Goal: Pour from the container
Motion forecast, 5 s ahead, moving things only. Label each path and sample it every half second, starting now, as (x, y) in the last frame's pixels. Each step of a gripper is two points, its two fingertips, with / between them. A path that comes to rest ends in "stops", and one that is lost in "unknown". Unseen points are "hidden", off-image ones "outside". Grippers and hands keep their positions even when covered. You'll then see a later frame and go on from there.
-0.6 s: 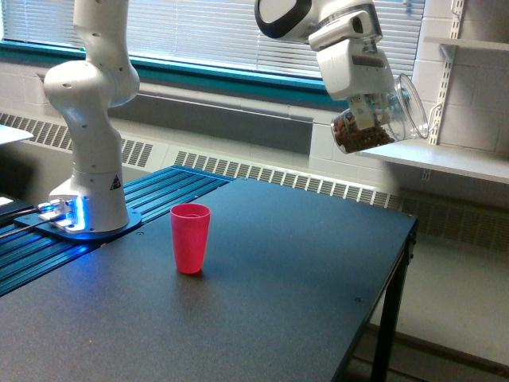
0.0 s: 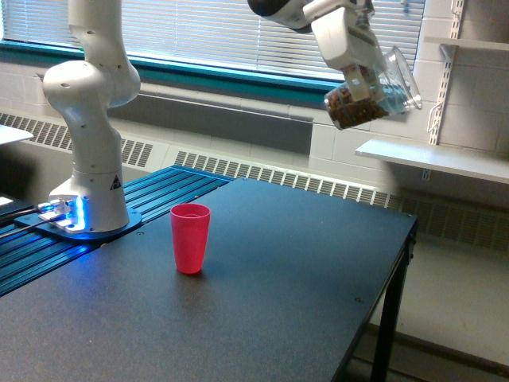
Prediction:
clear plastic container: (374, 92) (336, 103) (299, 115) (268, 124) (247, 130) (231, 137) (221, 148) (214, 151) (207, 154) (204, 160) (202, 165)
brown pellets: (353, 110) (316, 119) (278, 129) (249, 136) (230, 139) (217, 143) (212, 153) (209, 156) (204, 160) (200, 165) (198, 168)
gripper: (367, 101)/(369, 101) (333, 121)/(335, 122) (294, 129)/(296, 129) (263, 131)/(266, 131) (242, 138)/(245, 139) (225, 139)/(229, 139) (216, 152)/(219, 153) (209, 155)/(213, 155) (202, 157)/(205, 157) (198, 162)/(201, 162) (197, 167)/(201, 167)

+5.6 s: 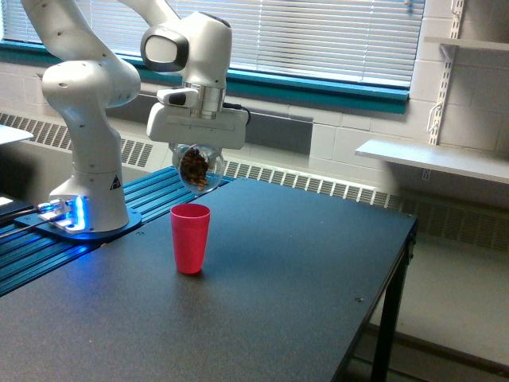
clear plastic container: (198, 166) (196, 168) (193, 171) (189, 174) (186, 176) (183, 177) stops
brown pellets: (194, 169) (191, 171) (189, 176) (186, 191) (185, 216) (187, 237) (188, 252) (188, 256) (189, 259) stops
gripper: (193, 167)/(197, 167) (191, 167)/(195, 167) (189, 171)/(192, 171) (184, 173)/(187, 174) (181, 175)/(185, 175) (179, 175)/(182, 176) (175, 175)/(178, 175) stops

